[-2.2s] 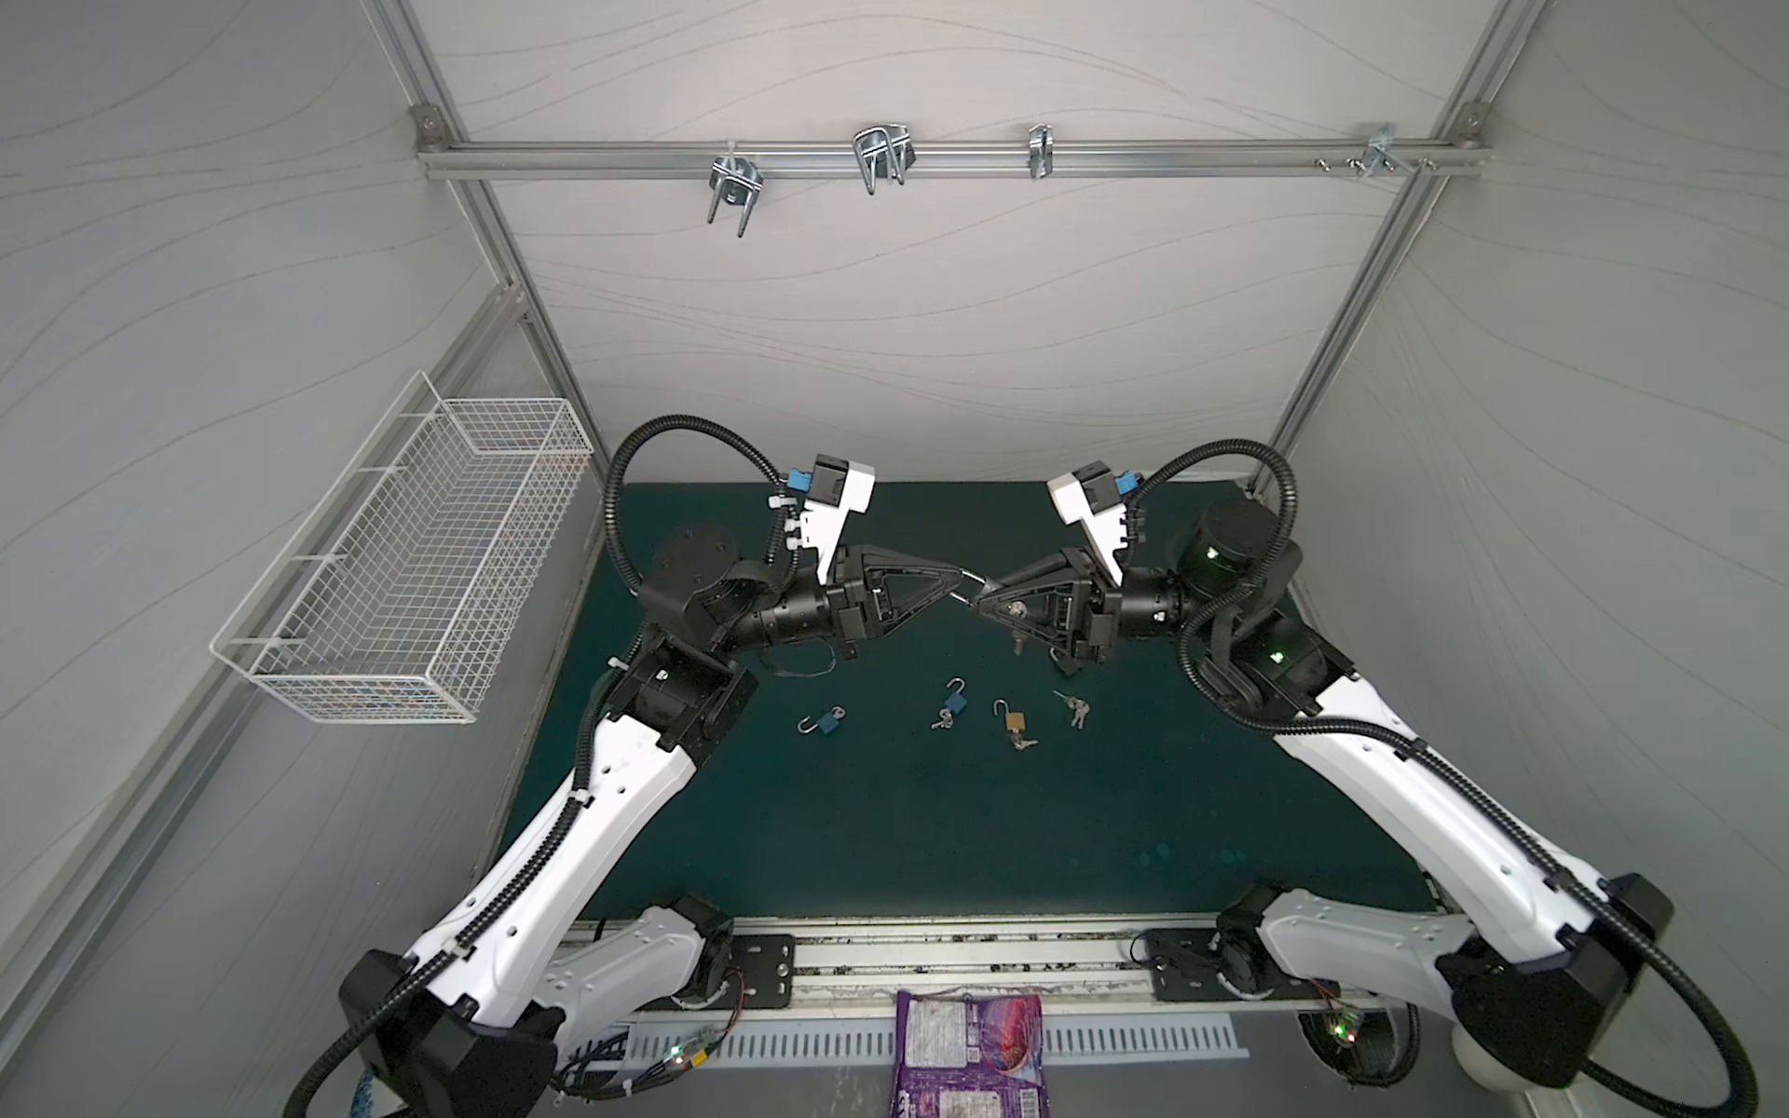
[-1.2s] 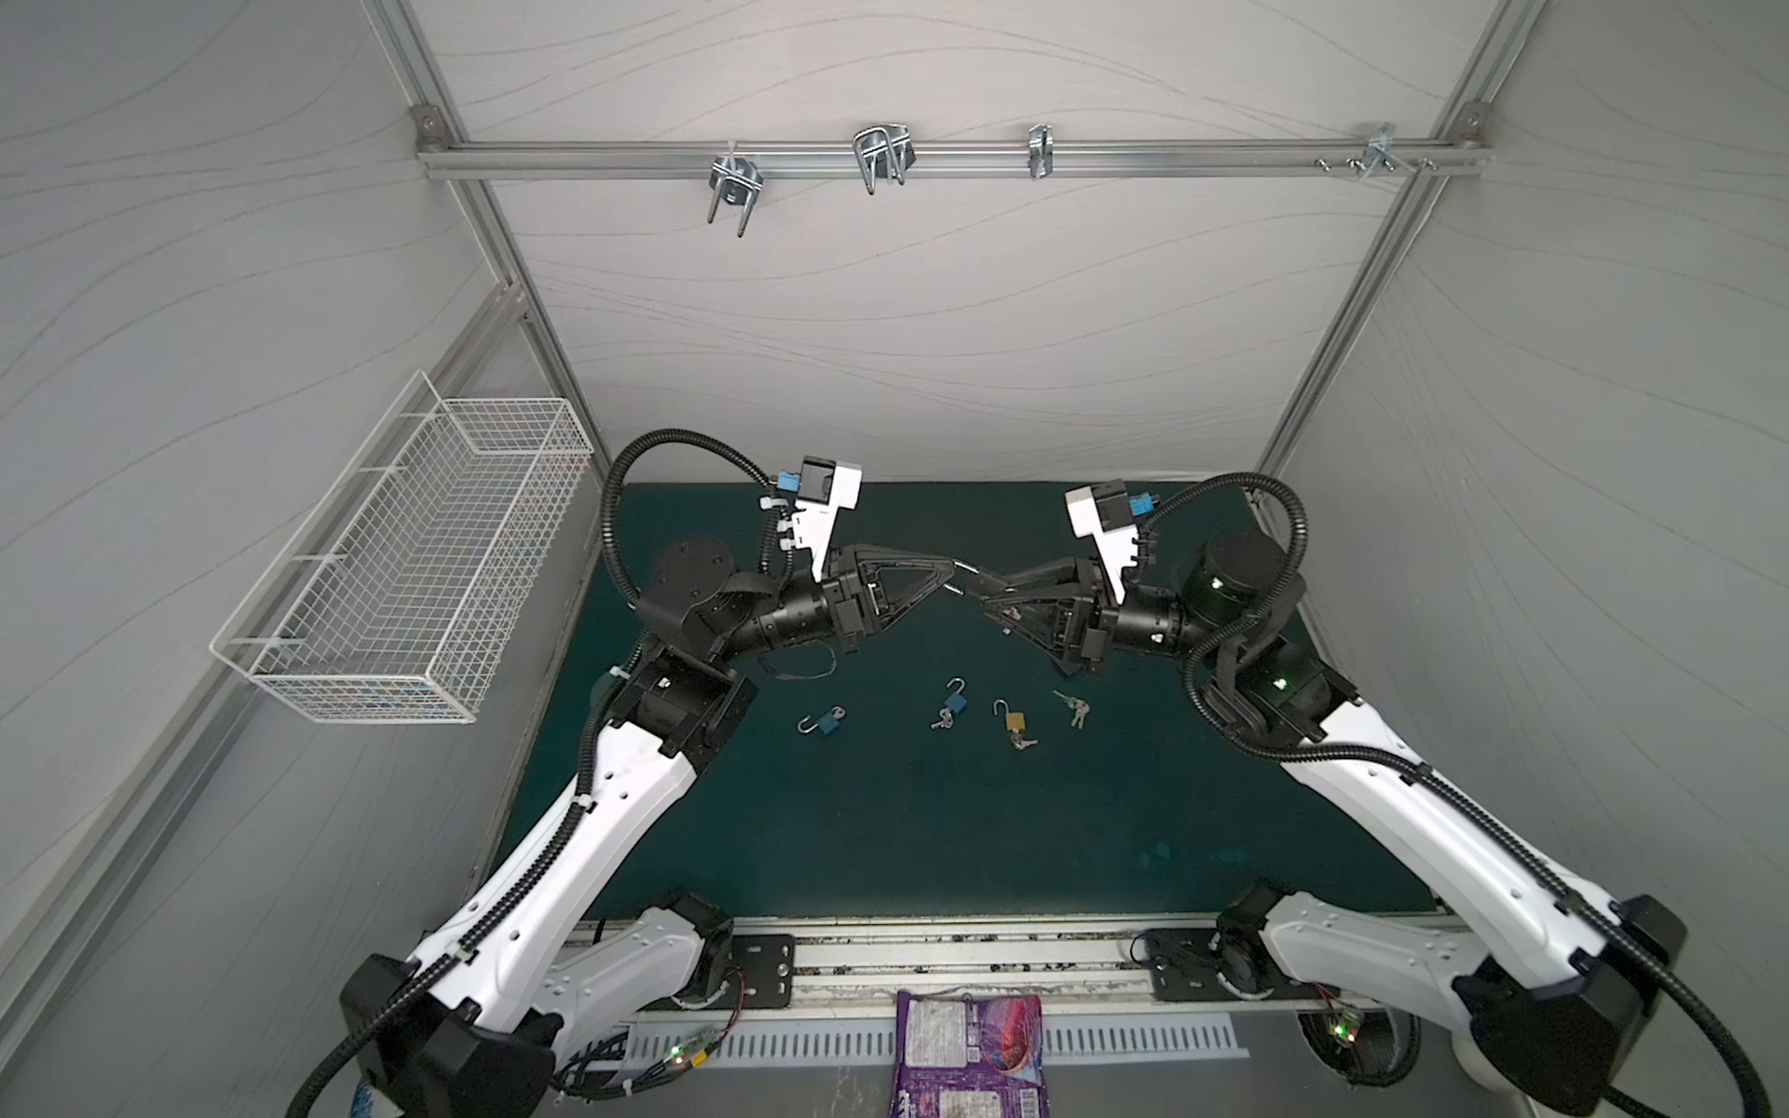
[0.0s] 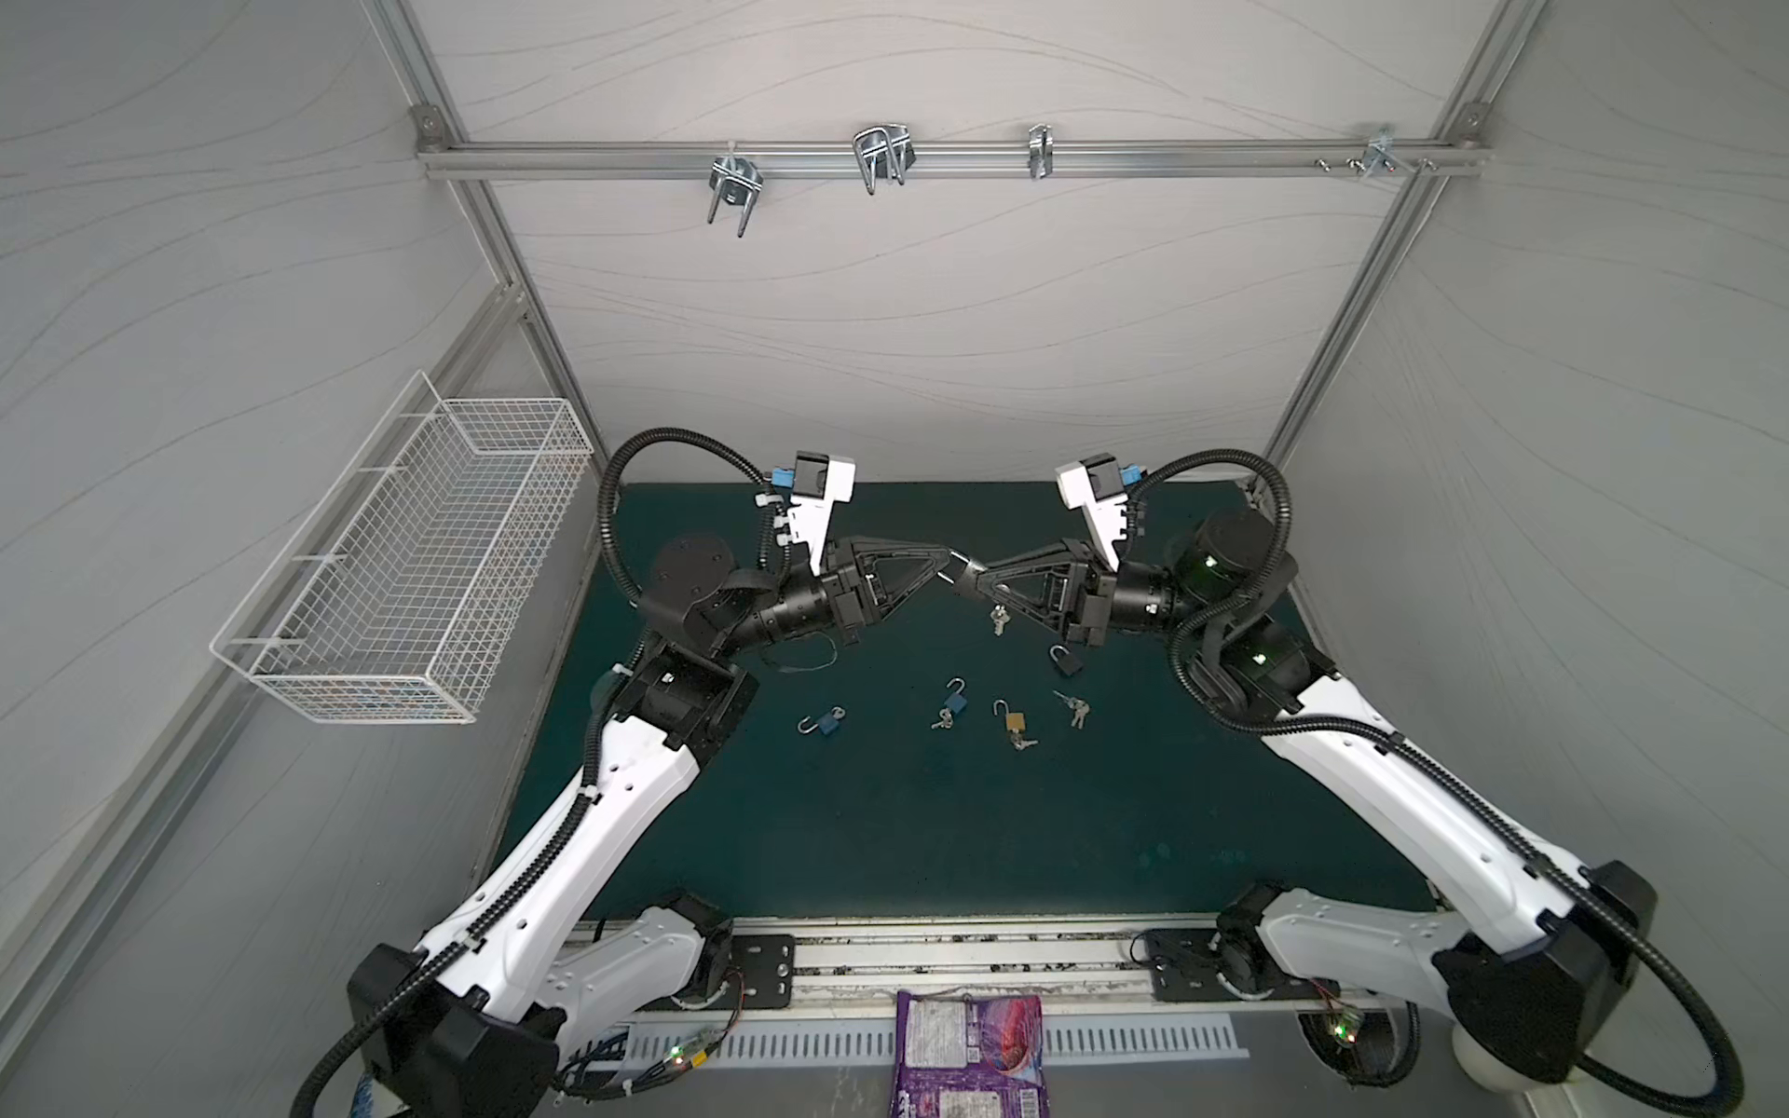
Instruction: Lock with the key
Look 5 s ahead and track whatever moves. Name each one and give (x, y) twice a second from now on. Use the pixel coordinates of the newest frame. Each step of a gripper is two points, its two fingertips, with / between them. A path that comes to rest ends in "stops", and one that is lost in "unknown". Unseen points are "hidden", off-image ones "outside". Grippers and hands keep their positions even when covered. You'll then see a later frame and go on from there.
black padlock: (962, 573) (958, 572) (954, 571) (953, 570) (947, 566) (937, 596) (929, 647) (931, 664) (940, 657) (949, 650) (983, 634)
silver keys on ring: (998, 609) (993, 608) (991, 600) (987, 601) (989, 611) (1009, 648) (1029, 698) stops
left gripper: (948, 551)/(945, 562) (945, 552)/(943, 563) (939, 552)/(936, 563) (936, 551)/(934, 562) (932, 546)/(929, 557) (924, 577)/(921, 589) (917, 630)/(914, 641) (921, 646)/(918, 658) (932, 638)/(929, 650) (943, 630)/(940, 642) (975, 614)/(972, 625)
right gripper: (973, 570)/(967, 584) (976, 564)/(972, 583) (985, 567)/(979, 591) (987, 577)/(981, 597) (995, 592)/(992, 604) (1016, 635)/(1015, 646) (1035, 691)/(1037, 702) (1041, 704)/(1044, 717) (1039, 690)/(1042, 705) (1037, 676)/(1040, 693) (1026, 658)/(1031, 677)

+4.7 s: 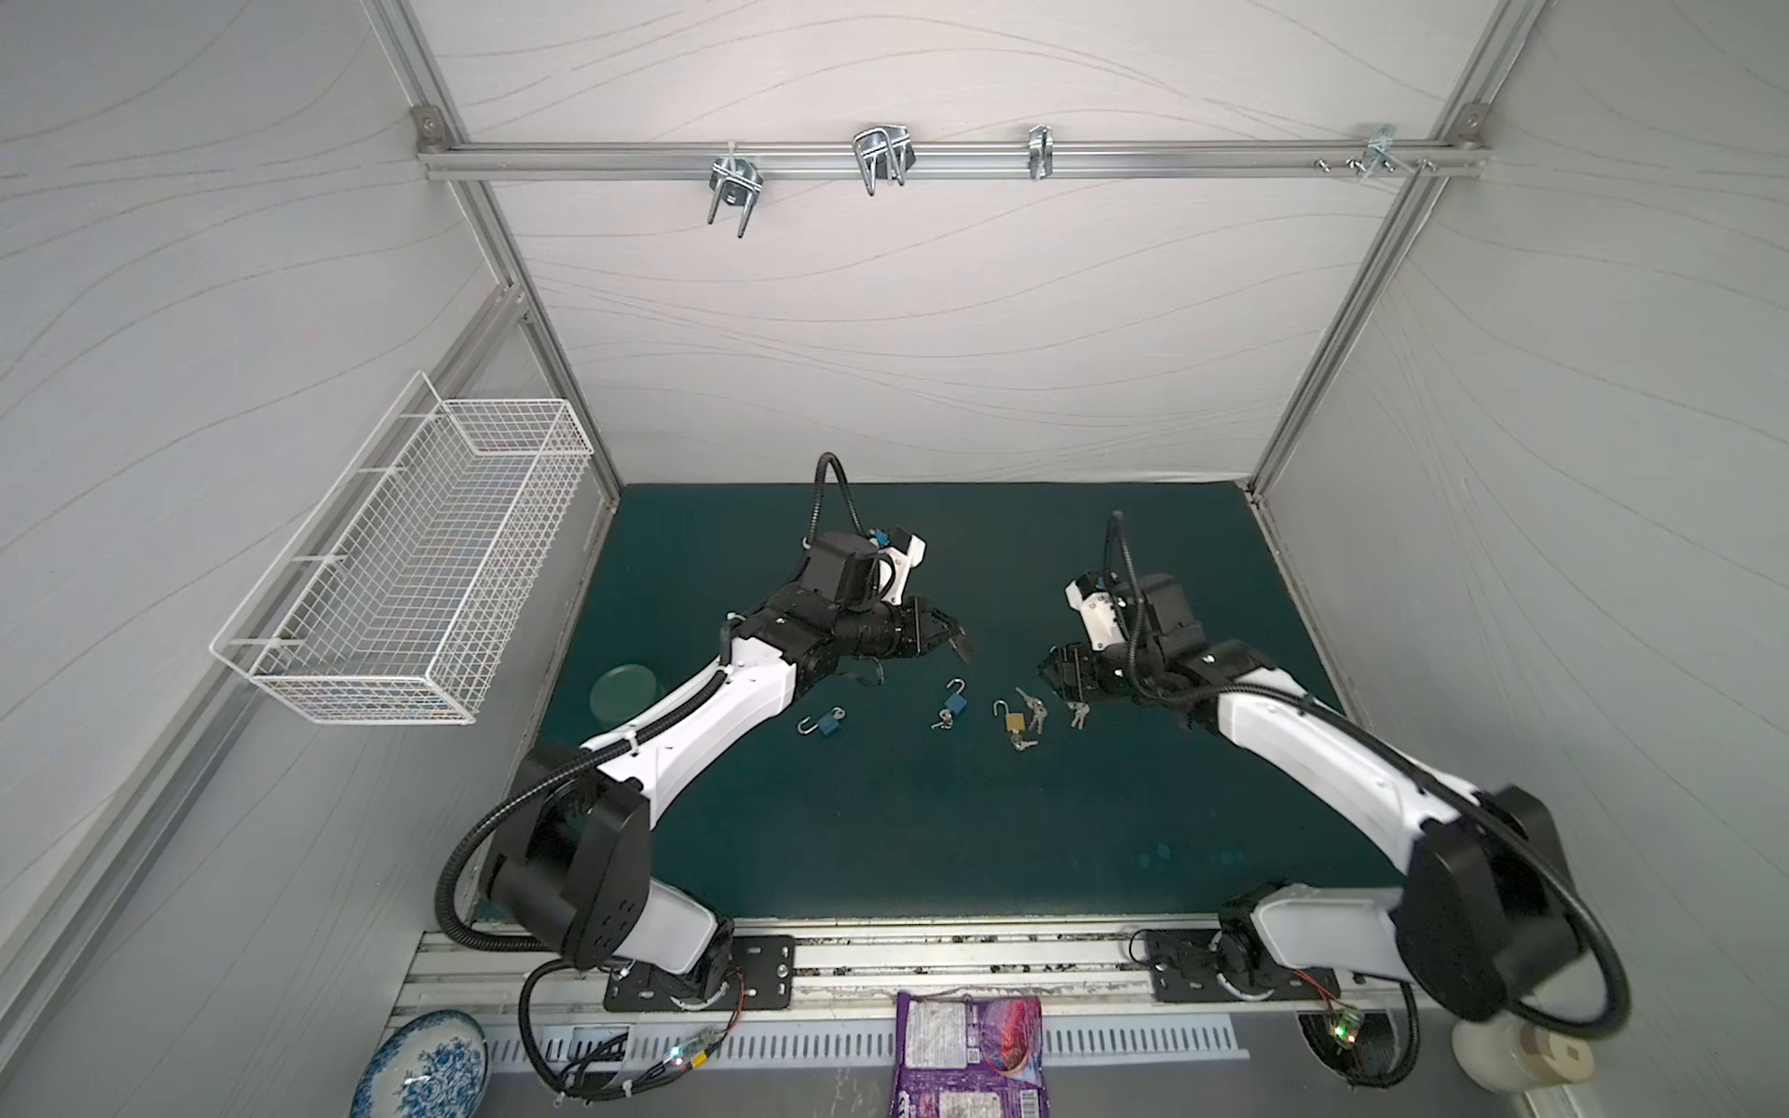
black padlock: (962, 640) (993, 634) (1009, 642) (1006, 637) (1012, 638) (1033, 642) (1025, 650) (1021, 658) (1020, 660) (1020, 660) hidden
left gripper: (956, 620)/(953, 632) (986, 615)/(982, 626) (1003, 626)/(997, 637) (1001, 623)/(995, 636) (997, 613)/(990, 631) (958, 601)/(954, 617) (908, 683)/(903, 702) (908, 687)/(905, 704) (904, 685)/(901, 702) (892, 668)/(892, 685) (914, 654)/(911, 671)
right gripper: (1043, 660)/(1045, 679) (1016, 655)/(1022, 674) (1000, 647)/(1004, 663) (996, 640)/(996, 654) (1004, 641)/(1003, 654) (1027, 644)/(1024, 655) (1019, 650)/(1018, 661) (1016, 656)/(1022, 667) (1012, 659)/(1028, 672) (1015, 662)/(1029, 676) (1012, 713)/(1029, 724)

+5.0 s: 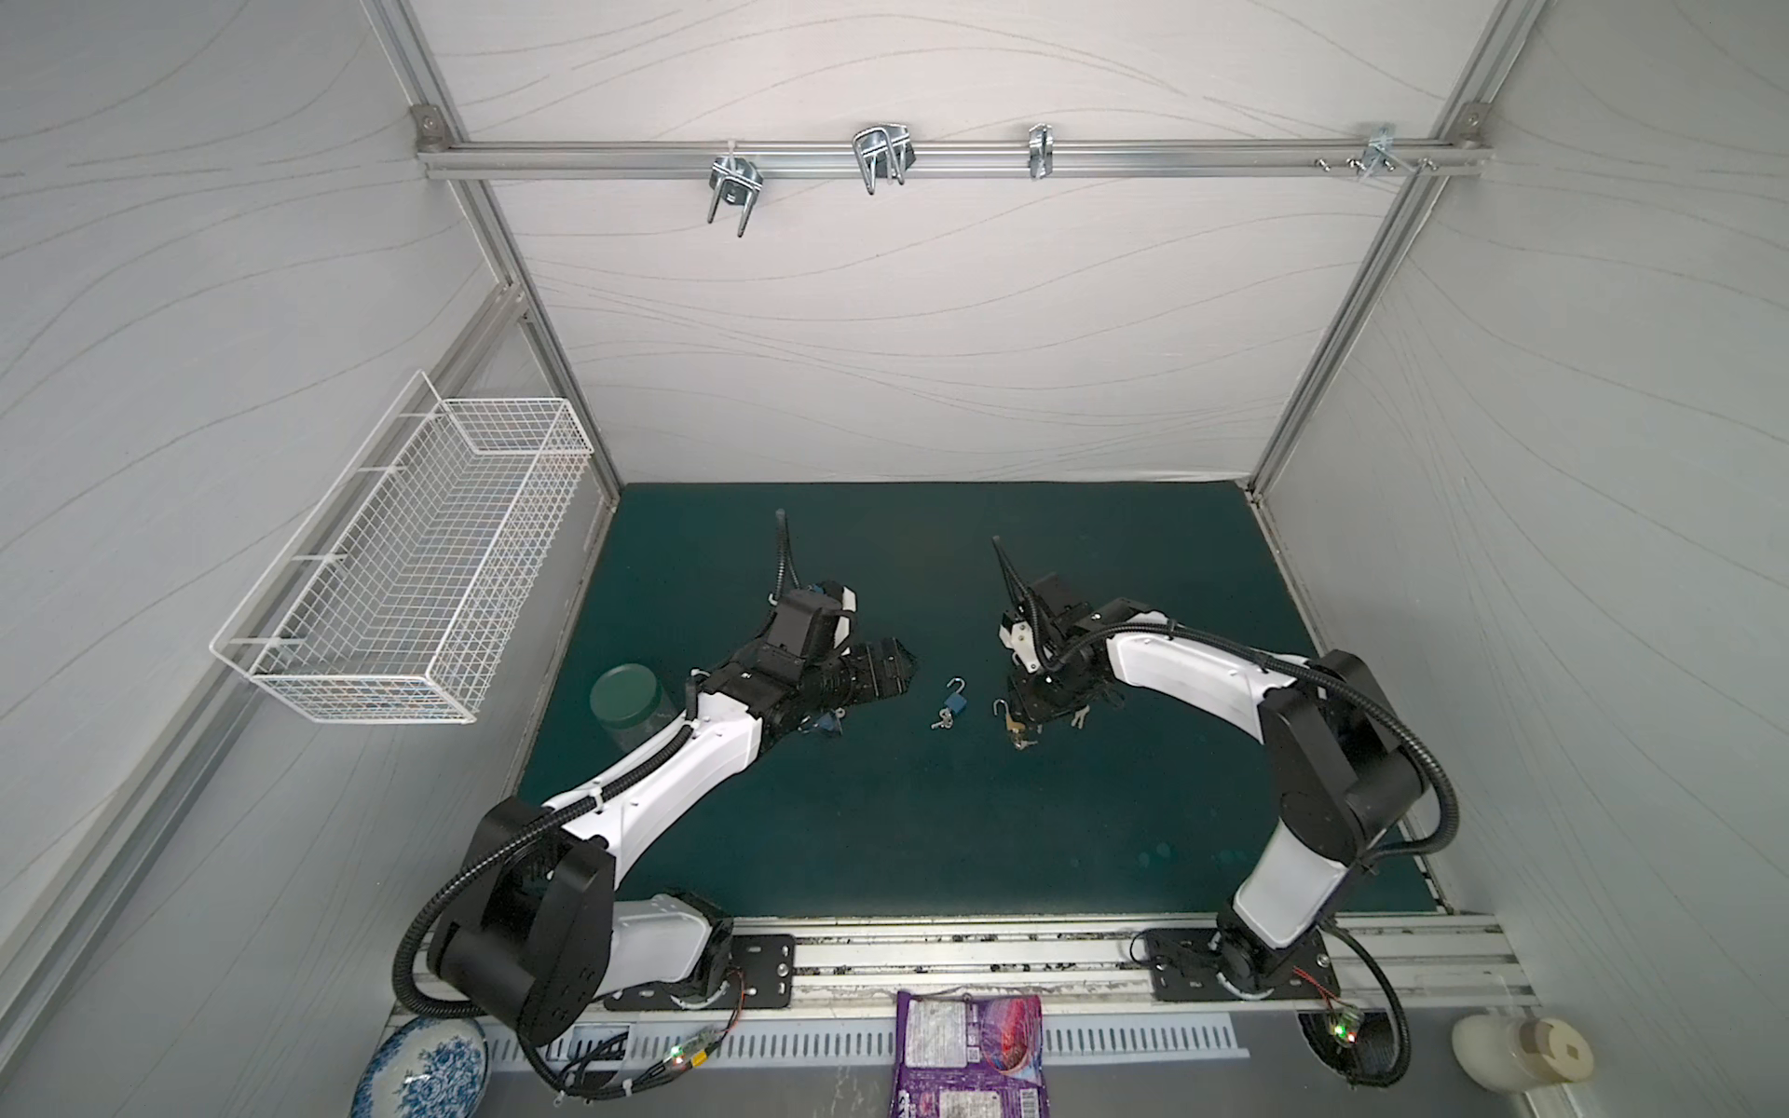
brass padlock: (1012, 721) (1015, 724) (1003, 749) (992, 775) stops
left gripper: (914, 654)/(911, 671) (906, 648)/(906, 665) (882, 647)/(882, 664) (857, 646)/(857, 663) (900, 672)/(897, 689) (911, 677)/(908, 694) (910, 675)/(908, 692) (906, 671)/(906, 688) (905, 671)/(905, 688) (896, 673)/(896, 690) (865, 678)/(865, 695)
right gripper: (1012, 713)/(1029, 724) (1003, 716)/(1017, 721) (989, 741)/(1004, 745) (975, 766)/(990, 769) (1011, 709)/(1025, 718) (1025, 695)/(1037, 704) (1029, 705)/(1039, 713) (1041, 724)/(1050, 730) (1044, 744)/(1055, 753) (1034, 709)/(1045, 717) (1025, 693)/(1040, 703)

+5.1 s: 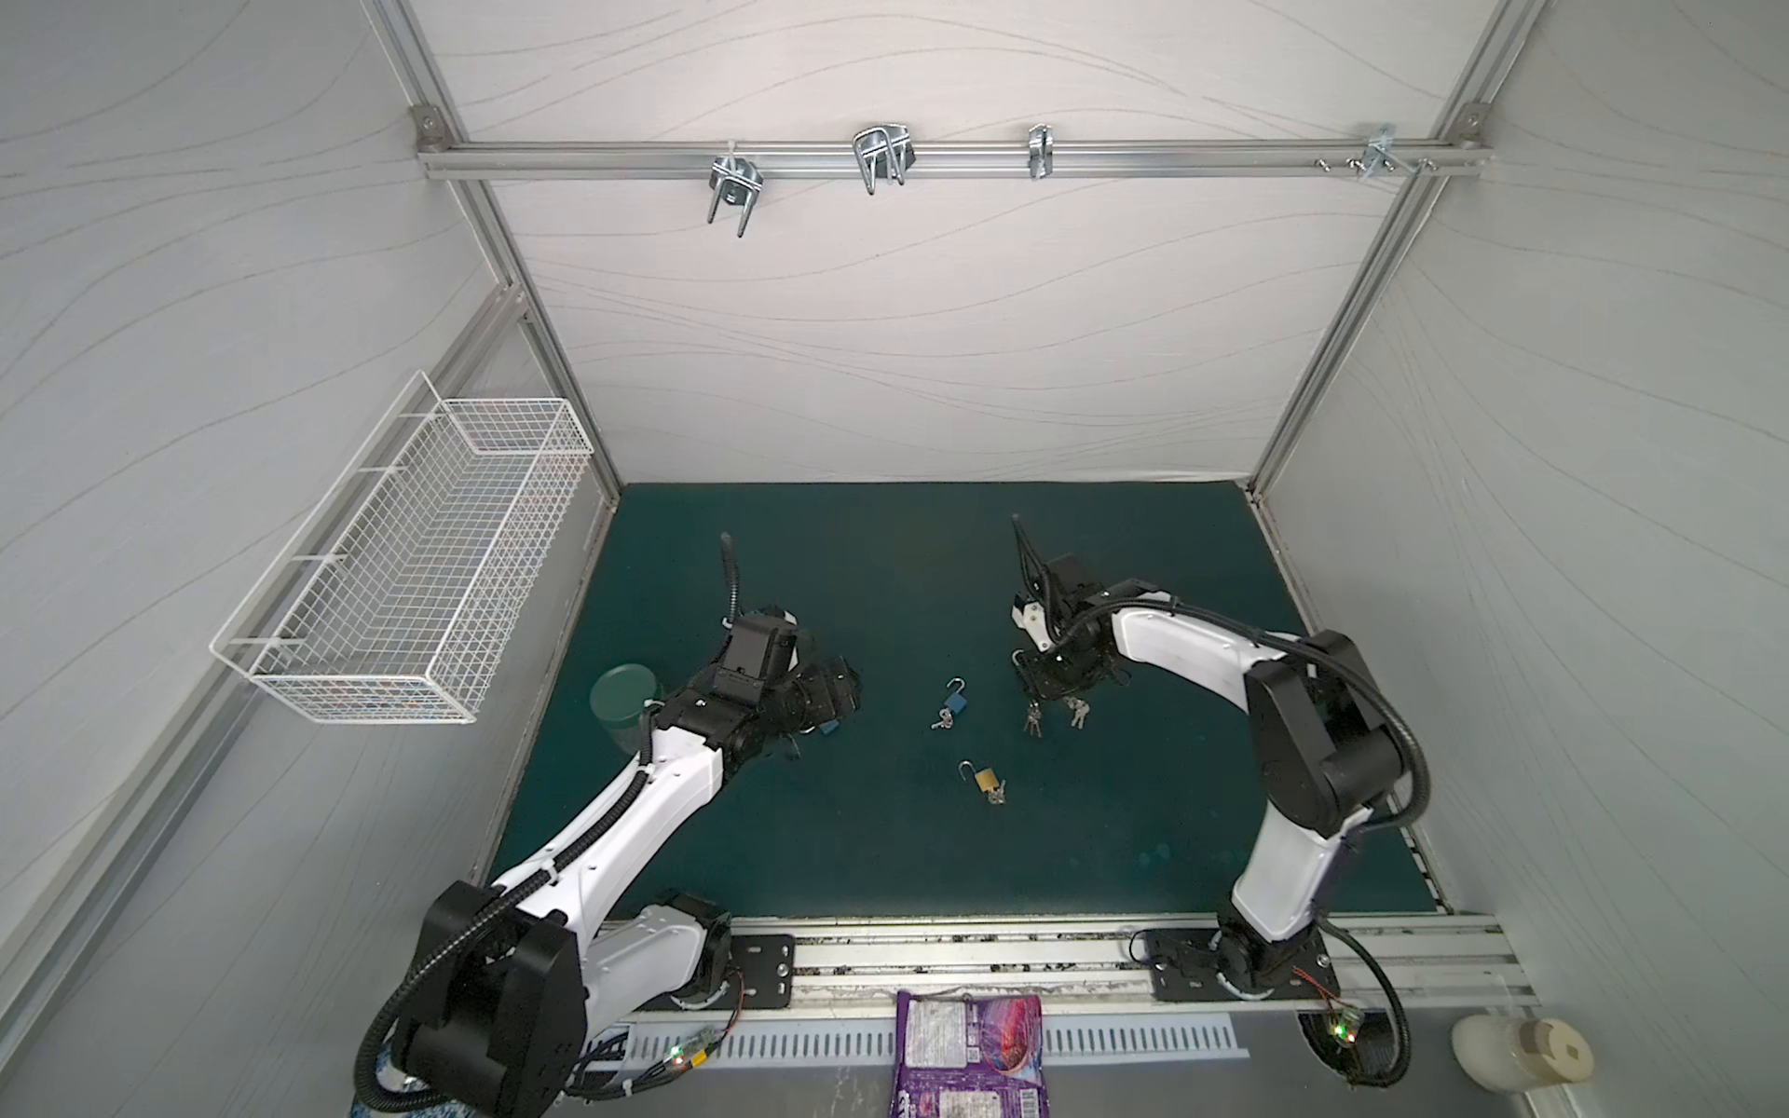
blue padlock: (953, 699) (953, 699) (953, 699) (953, 699) (953, 702) (954, 703) (956, 709) (973, 657) (987, 657) (987, 662) (988, 645)
small silver keys: (942, 721) (942, 721) (942, 721) (942, 721) (949, 721) (953, 718) hidden hidden (1012, 693) (1015, 693) (1014, 674)
left gripper: (858, 679)/(858, 696) (841, 699)/(841, 715) (869, 676)/(869, 693) (858, 676)/(858, 693) (859, 676)/(859, 693) (862, 675)/(861, 692) (866, 668)/(864, 685) (889, 615)/(886, 626) (970, 640)/(967, 654) (981, 657)/(978, 668) (982, 632)/(979, 643)
right gripper: (1023, 690)/(1040, 702) (950, 696)/(967, 718) (939, 704)/(956, 718) (934, 702)/(956, 707) (945, 712)/(961, 716) (946, 711)/(960, 717) (953, 715)/(964, 723) (973, 654)/(973, 668) (987, 651)/(987, 665) (987, 654)/(987, 668) (1000, 636)/(995, 662)

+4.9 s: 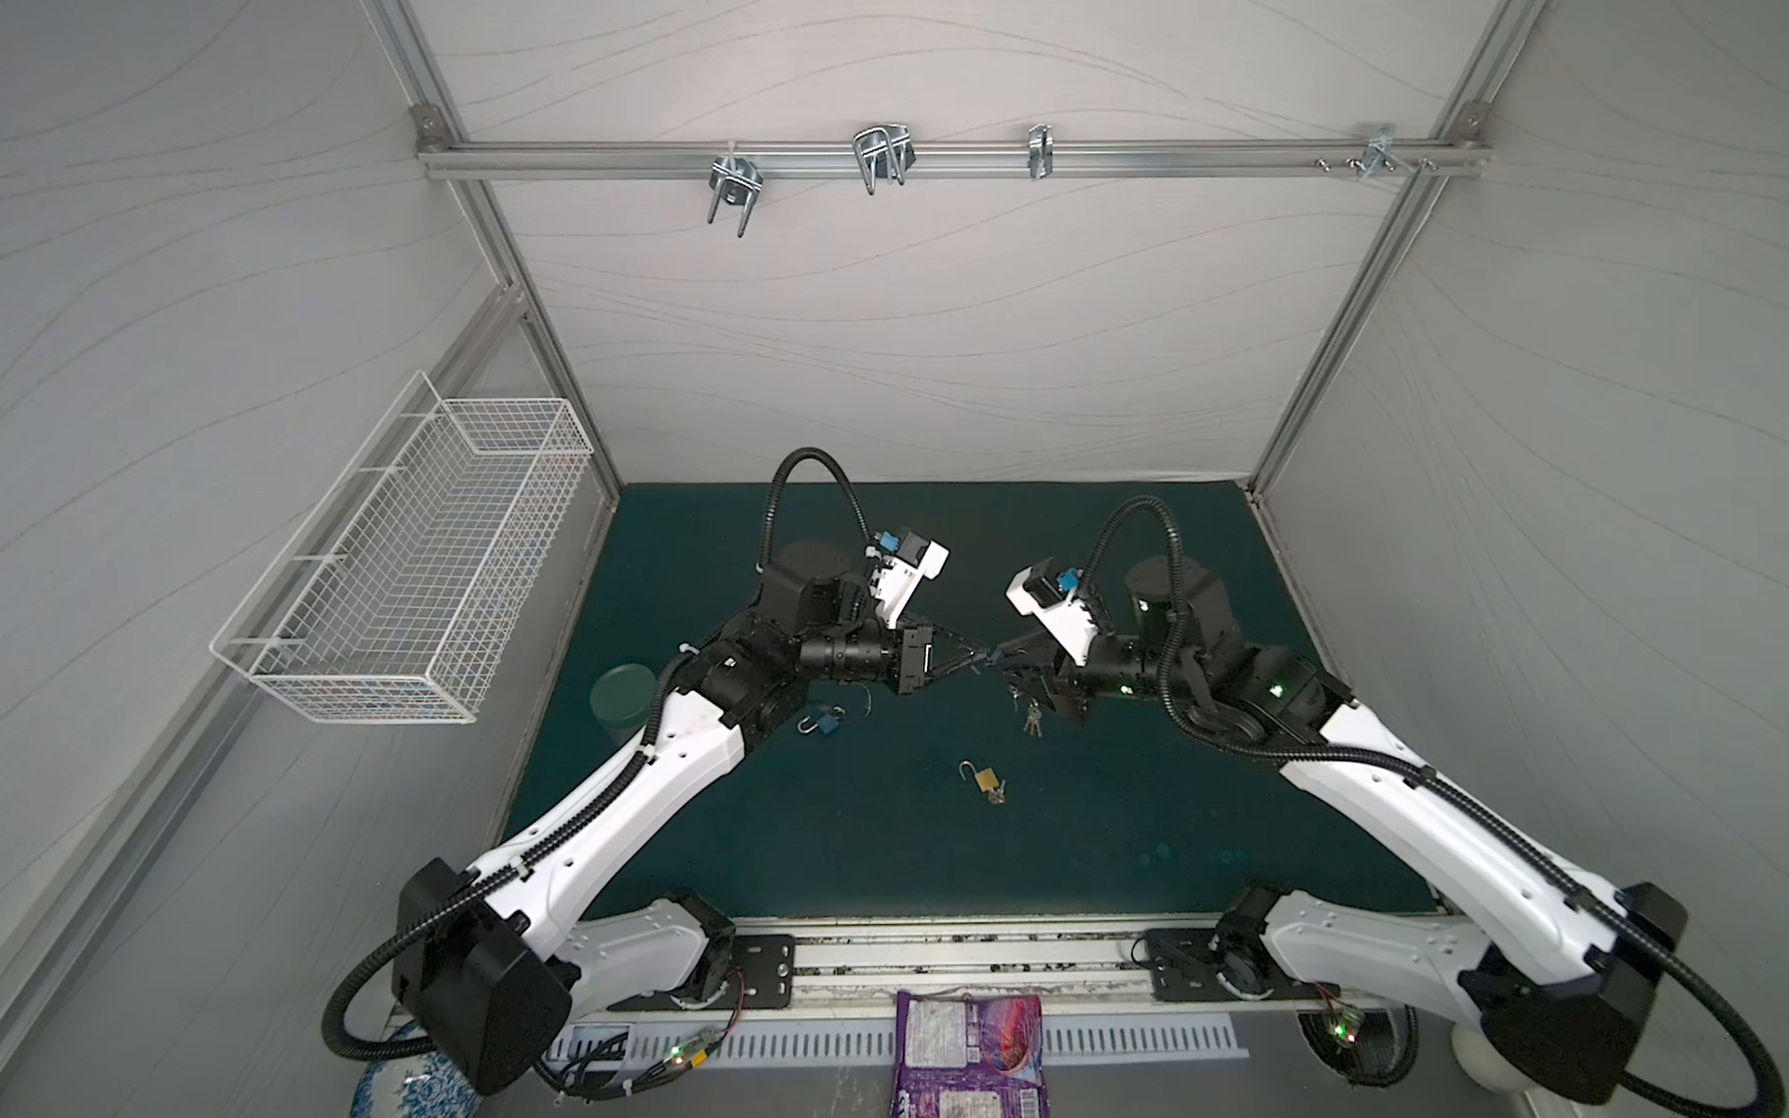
blue padlock: (989, 662) (984, 576) (986, 569) (987, 567) (976, 581) (967, 584) (976, 576) (979, 589) stops
small silver keys: (1015, 693) (1009, 595) (1009, 595) (1011, 593) hidden hidden (1015, 607) hidden hidden hidden hidden
left gripper: (984, 651)/(981, 662) (973, 556)/(970, 565) (975, 550)/(972, 558) (976, 546)/(973, 556) (967, 558)/(964, 569) (961, 562)/(958, 575) (972, 555)/(969, 569) (973, 569)/(970, 581) stops
right gripper: (992, 651)/(992, 671) (1029, 576)/(1003, 626) (1007, 560)/(995, 604) (999, 564)/(990, 590) (985, 581)/(976, 598) (975, 586)/(967, 603) (986, 575)/(978, 592) (990, 588)/(982, 604) stops

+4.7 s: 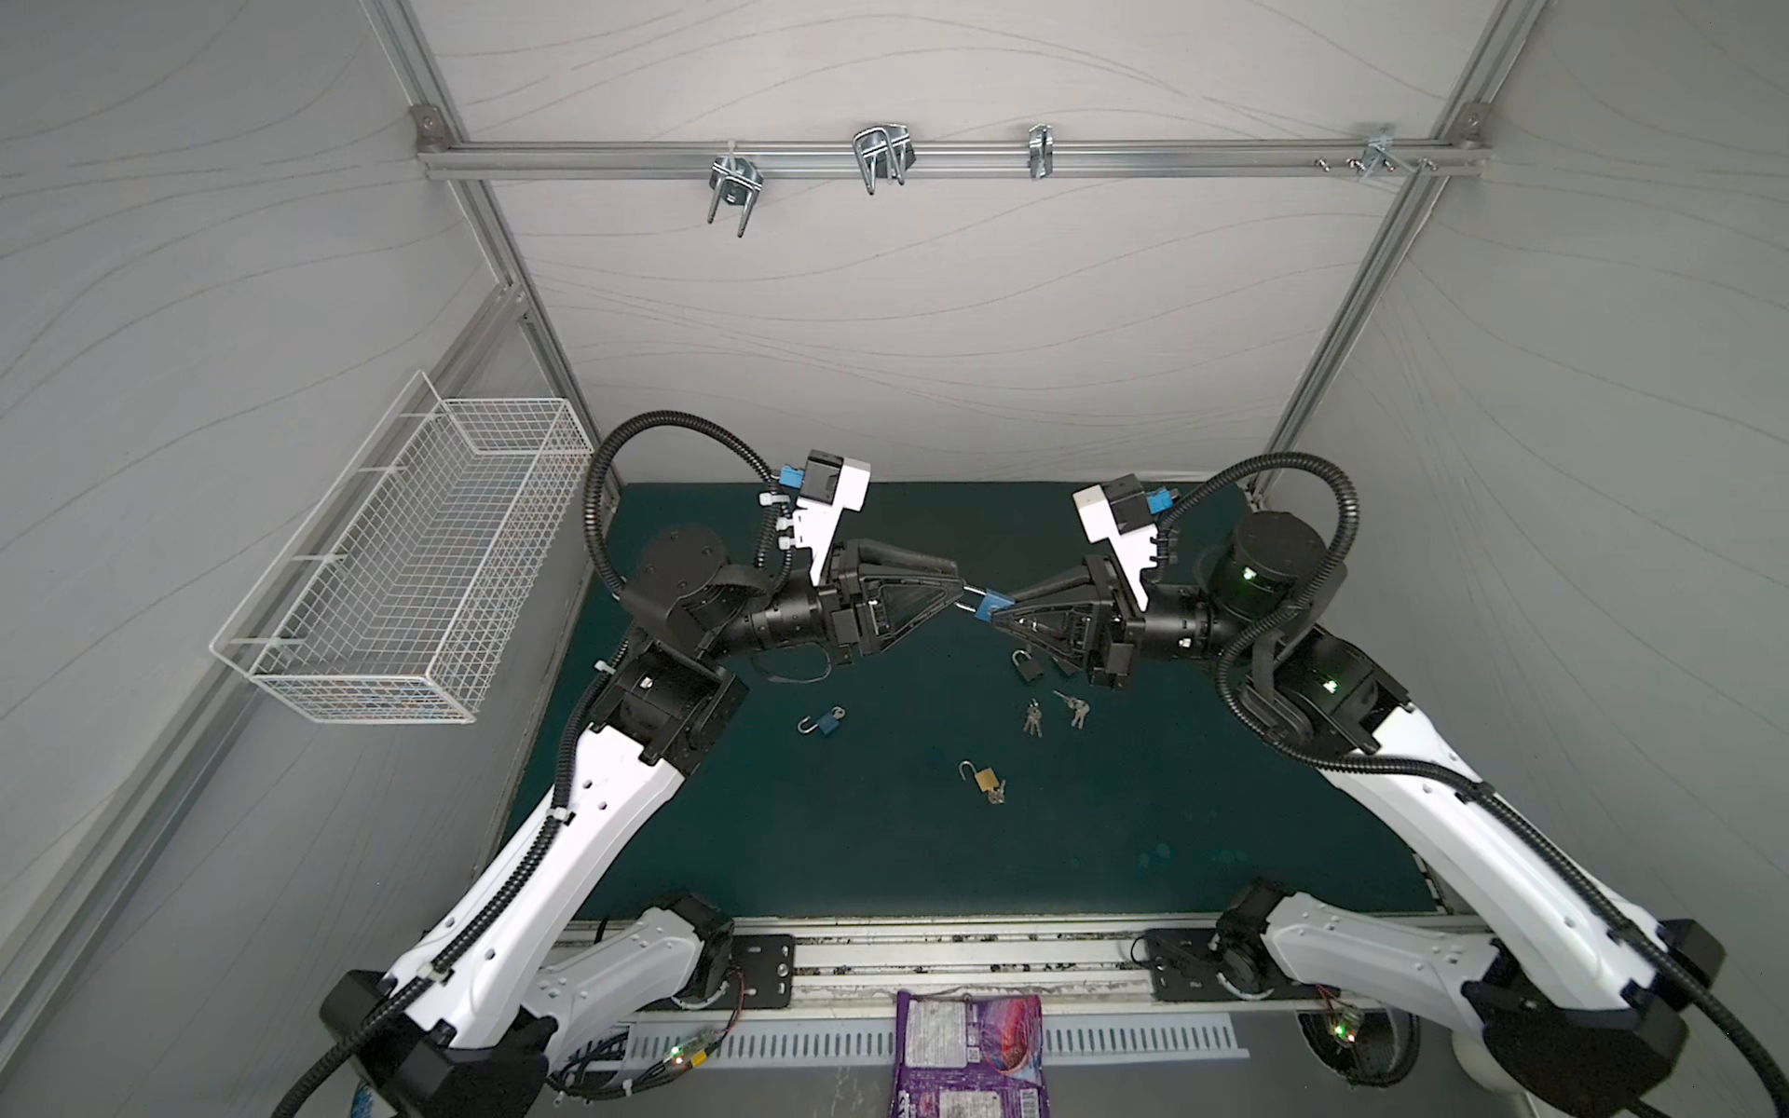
blue padlock: (987, 601) (987, 598) (987, 596) (984, 595) (979, 593) (970, 585) (967, 583) (964, 579) (950, 563) (933, 590) (925, 677)
small silver keys: hidden hidden hidden hidden hidden (984, 623) (984, 620) (985, 620) (995, 639) (1016, 677) (1014, 744)
left gripper: (964, 573)/(964, 593) (966, 576)/(964, 593) (967, 578)/(964, 593) (973, 577)/(970, 591) (975, 573)/(972, 587) (963, 563)/(961, 575) (960, 560)/(957, 571) (957, 556)/(955, 567) (942, 538)/(939, 549) (928, 568)/(926, 580) (922, 657)/(919, 668)
right gripper: (998, 598)/(989, 618) (998, 596)/(989, 615) (998, 593)/(989, 612) (995, 596)/(985, 614) (992, 596)/(981, 616) (992, 588)/(981, 619) (990, 589)/(982, 614) (988, 600)/(985, 610) (997, 620)/(995, 629) (1017, 667)/(1019, 679) (1011, 728)/(1017, 739)

